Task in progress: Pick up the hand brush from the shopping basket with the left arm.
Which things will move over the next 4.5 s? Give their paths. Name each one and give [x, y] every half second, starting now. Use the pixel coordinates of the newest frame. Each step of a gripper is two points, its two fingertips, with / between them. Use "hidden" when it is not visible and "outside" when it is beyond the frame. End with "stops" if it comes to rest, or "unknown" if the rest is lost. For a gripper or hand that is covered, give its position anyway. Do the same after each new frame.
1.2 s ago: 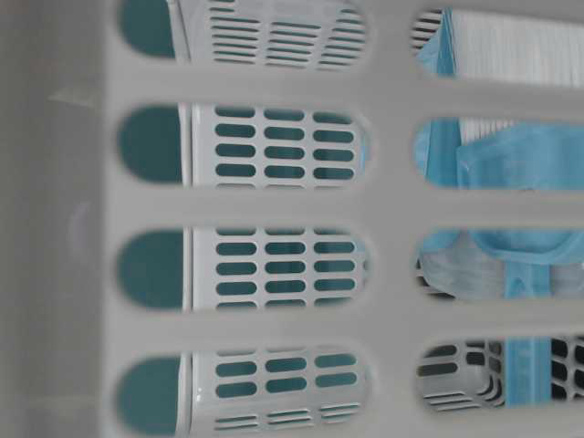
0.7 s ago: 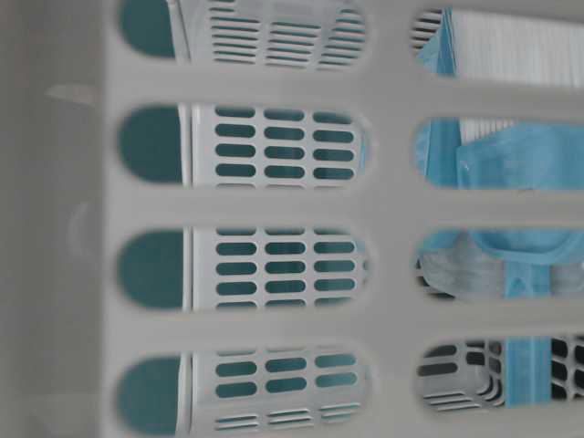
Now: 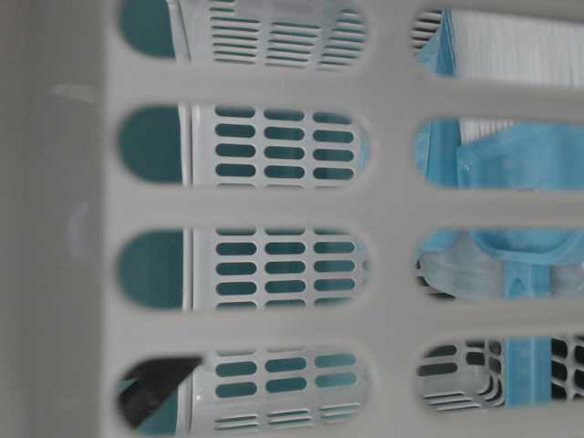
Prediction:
left gripper: [203, 360]/[187, 347] [377, 368]/[365, 347] [551, 377]/[542, 347] [582, 371]/[578, 366] outside outside outside outside outside outside

